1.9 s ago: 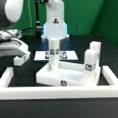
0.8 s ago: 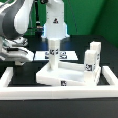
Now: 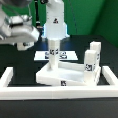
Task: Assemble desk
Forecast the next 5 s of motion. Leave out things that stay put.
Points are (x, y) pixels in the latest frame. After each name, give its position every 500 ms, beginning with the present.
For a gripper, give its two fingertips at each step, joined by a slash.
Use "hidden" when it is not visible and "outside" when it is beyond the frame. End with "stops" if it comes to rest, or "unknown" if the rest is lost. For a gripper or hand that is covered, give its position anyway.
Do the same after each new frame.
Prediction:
white desk leg: (25, 44) (26, 40) (24, 38) (34, 41) (37, 43) (39, 40) (34, 38) (36, 40) (40, 46) (43, 52) (46, 58)
gripper: (18, 46)/(25, 46) (18, 43)/(25, 42) (12, 32)/(21, 32) (30, 29)/(39, 29) (31, 28)/(40, 29) (42, 23)/(52, 22) (36, 23)/(45, 23) (32, 25)/(41, 26) (36, 32)/(46, 32) (39, 38)/(48, 39) (42, 43)/(51, 43)

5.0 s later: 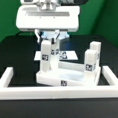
white desk leg: (46, 58) (45, 60) (45, 60) (45, 60) (45, 60) (45, 60) (45, 60) (47, 59) (49, 60) (52, 62) (53, 62)
white desk top with attached legs: (69, 73) (69, 74) (69, 74) (69, 74) (69, 74) (69, 74) (69, 74) (74, 75) (74, 74) (76, 74) (76, 74)
gripper: (42, 43)/(51, 43) (41, 45)/(50, 46) (39, 45)/(52, 46) (36, 45)/(56, 46) (35, 44)/(55, 43) (40, 50)/(59, 48) (40, 51)/(55, 49) (44, 51)/(52, 50) (49, 53)/(55, 54) (53, 54)/(55, 56) (49, 53)/(59, 56)

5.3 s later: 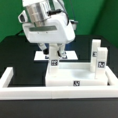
white desk leg: (54, 62) (54, 63) (55, 63) (55, 63) (56, 64) (56, 65) (56, 65) (56, 65) (56, 66) (57, 67) (57, 67)
white desk top with attached legs: (77, 74) (77, 74) (78, 74) (79, 75) (78, 75) (78, 75) (78, 75) (78, 75) (80, 77) (81, 78) (81, 78)
gripper: (47, 54)/(60, 55) (42, 54)/(61, 52) (48, 54)/(56, 53) (53, 54)/(57, 56) (57, 55)/(57, 58) (55, 54)/(67, 56) (46, 58)/(65, 56) (51, 58)/(59, 58) (55, 57)/(58, 59) (57, 58)/(57, 60) (52, 57)/(65, 58)

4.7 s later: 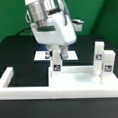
gripper: (55, 56)/(61, 59) (50, 58)/(66, 57) (47, 59)/(65, 57) (50, 58)/(57, 58) (55, 58)/(56, 60) (52, 56)/(62, 59) (49, 57)/(66, 57) (47, 62)/(68, 59) (50, 61)/(60, 61) (53, 60)/(58, 62) (55, 59)/(55, 62)

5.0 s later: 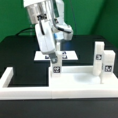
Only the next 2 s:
white desk leg: (56, 69) (56, 69) (56, 68) (54, 68) (53, 68)
white desk top with attached legs: (81, 78) (81, 78) (81, 78) (80, 77) (80, 76)
gripper: (55, 59)/(55, 62) (55, 59)/(62, 63) (50, 60)/(68, 61) (48, 61)/(65, 60) (48, 59)/(58, 60)

